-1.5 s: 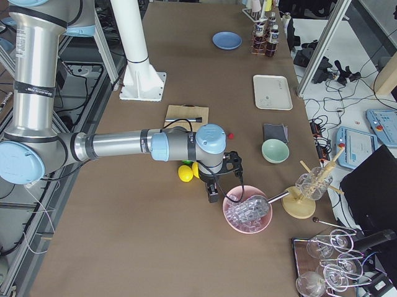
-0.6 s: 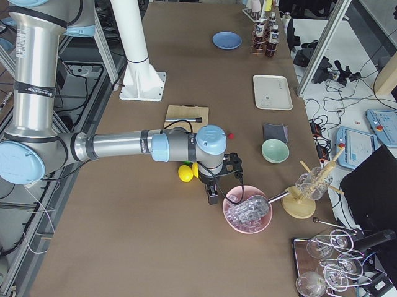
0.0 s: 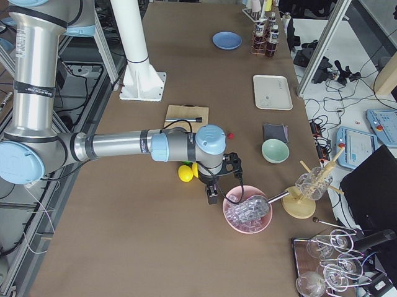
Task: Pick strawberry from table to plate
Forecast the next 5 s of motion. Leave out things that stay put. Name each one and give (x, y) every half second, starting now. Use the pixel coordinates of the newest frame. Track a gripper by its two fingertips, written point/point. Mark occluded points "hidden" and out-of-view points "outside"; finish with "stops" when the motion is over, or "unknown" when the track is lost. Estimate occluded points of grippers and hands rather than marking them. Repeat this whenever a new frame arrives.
blue plate: (227, 40) (227, 40) (227, 40) (227, 40) (227, 40) (227, 40) (227, 40) (227, 41) (227, 42) (231, 43) (232, 48)
robot's left gripper: outside outside outside outside (228, 8)/(226, 13) (232, 22)/(230, 27) (231, 30)/(229, 35) (230, 33)/(229, 37) (229, 36)/(229, 36) (231, 36)/(231, 36) (233, 43)/(233, 43)
robot's right gripper: (206, 180)/(211, 201) (206, 180)/(211, 201) (206, 180)/(210, 201) (204, 178)/(209, 199) (201, 177)/(205, 198) (200, 176)/(204, 197) (199, 174)/(202, 196) stops

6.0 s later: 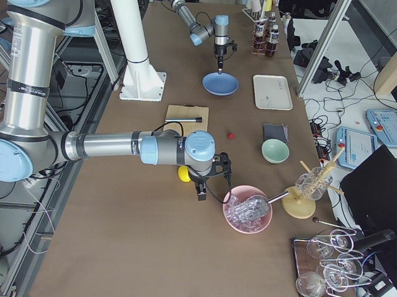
red strawberry: (231, 135) (231, 135) hidden hidden hidden (231, 135) (231, 134) (230, 123) (225, 95) hidden hidden
robot's left gripper: (218, 76)/(218, 76) (217, 78)/(217, 78) (218, 74)/(219, 76) (218, 53)/(219, 57) (217, 36)/(216, 40) (217, 33)/(216, 37) (217, 33)/(216, 37) (217, 32)/(216, 36) (213, 27)/(212, 31) (214, 20)/(213, 24) (215, 19)/(213, 23)
robot's right gripper: (197, 174)/(201, 195) (198, 173)/(202, 194) (211, 159)/(215, 179) (225, 130)/(229, 147) (229, 121)/(232, 135) (230, 130)/(233, 143) (231, 134)/(232, 140) (232, 119)/(232, 124) (222, 90)/(222, 94) (216, 82)/(215, 86) (215, 86)/(214, 90)

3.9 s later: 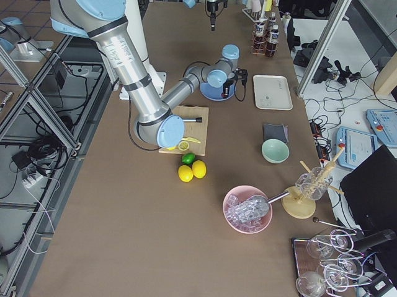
red strawberry: (225, 95) hidden hidden hidden hidden hidden (215, 89) stops
robot's left gripper: (213, 28)/(213, 32) (214, 21)/(213, 25) (215, 19)/(213, 23) (215, 19)/(213, 23) (215, 19)/(213, 23) (217, 11)/(215, 14) outside outside outside stops
robot's right gripper: (225, 94)/(225, 98) (216, 82)/(215, 86) (215, 86)/(215, 89) (215, 88)/(215, 91) (217, 83)/(216, 91) (225, 82)/(225, 94) (232, 113)/(236, 128) (232, 158)/(239, 177) (220, 181)/(228, 203) (217, 184)/(224, 206) (216, 184)/(223, 206)

